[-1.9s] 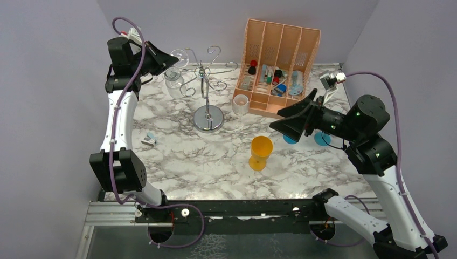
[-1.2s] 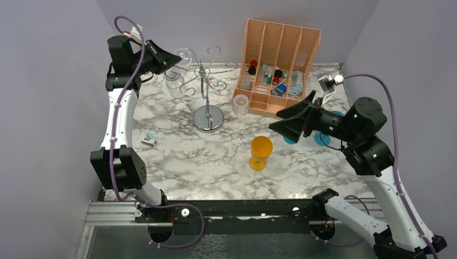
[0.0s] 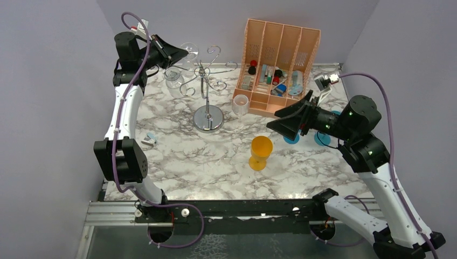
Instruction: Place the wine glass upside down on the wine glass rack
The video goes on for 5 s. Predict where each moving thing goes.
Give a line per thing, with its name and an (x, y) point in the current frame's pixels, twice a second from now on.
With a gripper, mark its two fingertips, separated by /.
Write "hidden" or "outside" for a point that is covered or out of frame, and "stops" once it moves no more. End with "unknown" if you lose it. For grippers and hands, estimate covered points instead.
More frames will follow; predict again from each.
yellow wine glass: (261, 152) (261, 152) (261, 152) (261, 152) (261, 152) (261, 152) (261, 152) (261, 152) (261, 152) (252, 145) (243, 137)
robot's left gripper: (186, 52)/(186, 51) (185, 46)/(185, 45) (181, 46)/(181, 46) (175, 51)/(175, 50) (168, 49)/(171, 46) (150, 57)/(159, 52) (159, 89)/(173, 86) (167, 99)/(183, 101) (184, 111)/(196, 119) (202, 120)/(208, 136) (205, 136)/(208, 154)
robot's right gripper: (268, 123)/(275, 112) (268, 122)/(275, 112) (268, 121)/(275, 112) (267, 122)/(274, 113) (269, 125)/(277, 115) (269, 129)/(281, 123) (266, 140)/(277, 139) (269, 143)/(276, 142) (269, 144)/(272, 144) (265, 138)/(266, 138) (263, 125)/(263, 125)

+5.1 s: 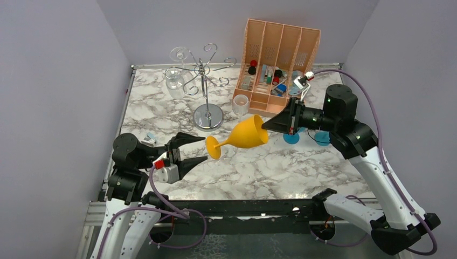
yellow wine glass: (241, 136) (240, 140) (237, 141) (235, 139) (227, 130) (226, 123) (220, 113) (201, 97) (181, 48) (191, 30) (198, 24)
robot's left gripper: (206, 139)/(208, 157) (211, 144)/(210, 160) (212, 151)/(210, 163) (211, 162)/(211, 162) (211, 159)/(211, 159) (212, 153)/(212, 153) (210, 146)/(210, 146) (203, 131)/(203, 131) (191, 73)/(191, 73) (202, 32)/(202, 32) (198, 21)/(198, 21)
robot's right gripper: (263, 125)/(263, 125) (260, 129)/(260, 129) (255, 129)/(255, 129) (252, 127)/(253, 126) (258, 124)/(266, 119) (261, 127)/(273, 121) (262, 129)/(274, 122) (259, 126)/(272, 120) (261, 126)/(273, 119) (265, 130)/(275, 122) (267, 133)/(276, 124)

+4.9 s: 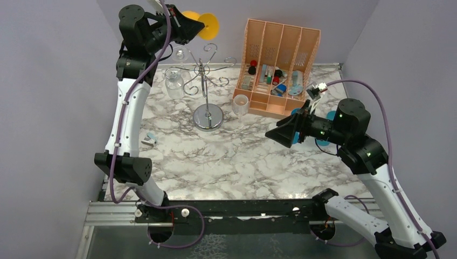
yellow wine glass: (198, 24) (201, 25) (200, 34) (199, 43) (199, 46) (200, 48) (200, 51) (203, 54) (205, 56) (209, 54) (211, 52)
robot's left gripper: (201, 22)/(201, 22) (198, 19)/(198, 19) (198, 27)/(198, 27) (196, 34)/(196, 34) (196, 37)/(196, 37) (197, 40)/(197, 40) (197, 42)/(197, 42) (201, 45)/(201, 45) (205, 48)/(205, 47) (208, 45)/(208, 44) (210, 41)/(210, 41)

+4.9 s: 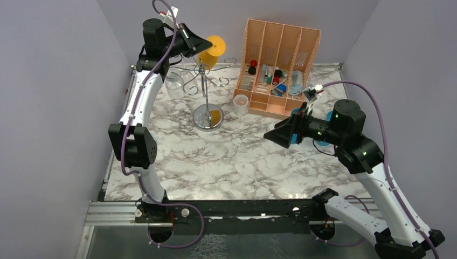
yellow wine glass: (211, 52) (211, 49) (206, 48) (214, 57) (216, 62) (212, 62) stops
robot's left gripper: (210, 43)/(210, 43) (209, 39)/(209, 39) (207, 39)/(207, 39) (202, 40)/(204, 38) (195, 39)/(199, 37) (187, 38)/(194, 36) (173, 58)/(184, 57) (171, 91)/(183, 91) (180, 104)/(192, 107) (188, 111)/(198, 116) (189, 112)/(199, 119)
robot's right gripper: (265, 134)/(274, 125) (265, 134)/(275, 125) (266, 134)/(275, 125) (266, 135)/(276, 126) (266, 136)/(276, 127) (265, 135)/(275, 127) (270, 128)/(287, 126) (278, 123)/(297, 123) (286, 121)/(299, 119) (289, 123)/(294, 122) (290, 124)/(291, 124)

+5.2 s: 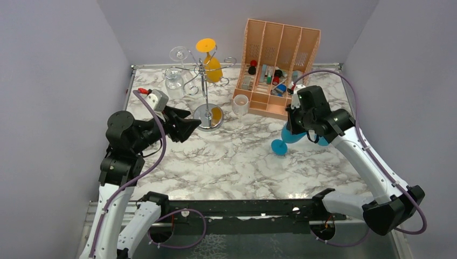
blue wine glass: (290, 136) (274, 141) (256, 143) (250, 143) (249, 141) (250, 141) (246, 138) (236, 125) (220, 116) (217, 111) (212, 98)
robot's left gripper: (192, 112)/(201, 120) (196, 112)/(204, 125) (204, 127)/(208, 143) (211, 142)/(211, 158) (219, 147)/(216, 163) (229, 160)/(228, 163) (227, 162)/(227, 162) (226, 154)/(226, 154) (220, 141)/(220, 141) (224, 125)/(224, 125) (215, 102)/(215, 102)
robot's right gripper: (288, 127)/(288, 127) (278, 136)/(278, 136) (265, 135)/(265, 135) (262, 132)/(262, 131) (260, 129)/(260, 128) (259, 129)/(259, 129) (258, 125)/(260, 121) (262, 130)/(269, 119) stops

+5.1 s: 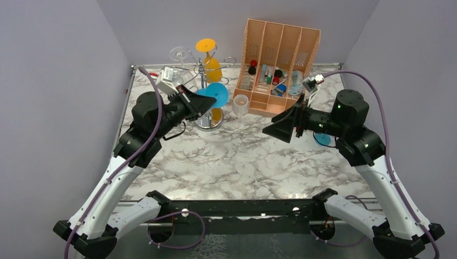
blue wine glass: (211, 97) (206, 95) (204, 92) (199, 89) (194, 87) (189, 87) (187, 89) (187, 93) (189, 95) (191, 98) (192, 102)
robot's left gripper: (214, 98)/(214, 98) (209, 93)/(209, 93) (207, 88)/(207, 88) (203, 81)/(203, 81) (196, 80)/(196, 80) (191, 79)/(191, 79) (190, 83)/(190, 83) (191, 87)/(191, 87) (192, 88)/(192, 88) (194, 91)/(194, 91) (195, 95)/(197, 93)

